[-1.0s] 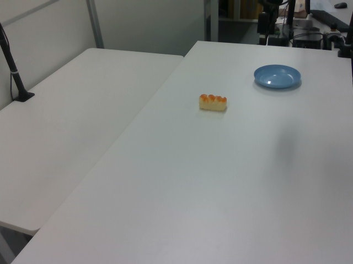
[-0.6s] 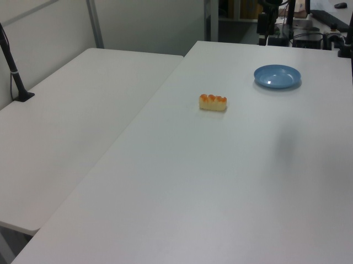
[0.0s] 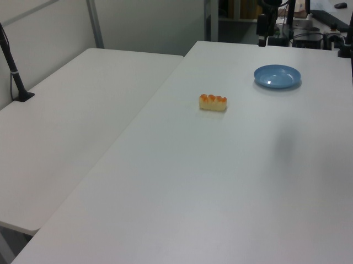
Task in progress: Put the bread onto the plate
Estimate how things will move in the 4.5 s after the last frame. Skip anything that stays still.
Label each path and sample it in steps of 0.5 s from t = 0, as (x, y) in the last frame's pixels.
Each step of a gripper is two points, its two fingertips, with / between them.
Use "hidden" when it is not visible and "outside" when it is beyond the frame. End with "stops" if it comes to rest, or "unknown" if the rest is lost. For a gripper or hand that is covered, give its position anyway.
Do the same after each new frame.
golden bread loaf: (213, 103) (213, 103) (213, 103) (213, 103) (213, 103) (213, 103) (221, 92) (257, 67) (278, 69) (276, 74)
gripper: (270, 36)/(262, 46) (254, 43)/(246, 54) (231, 71)/(222, 82) (224, 81)/(215, 92) (219, 93)/(211, 105) (215, 100)/(209, 108) (216, 93)/(214, 96) (259, 65)/(257, 69) (276, 69)/(276, 73) (273, 62)/(273, 73)

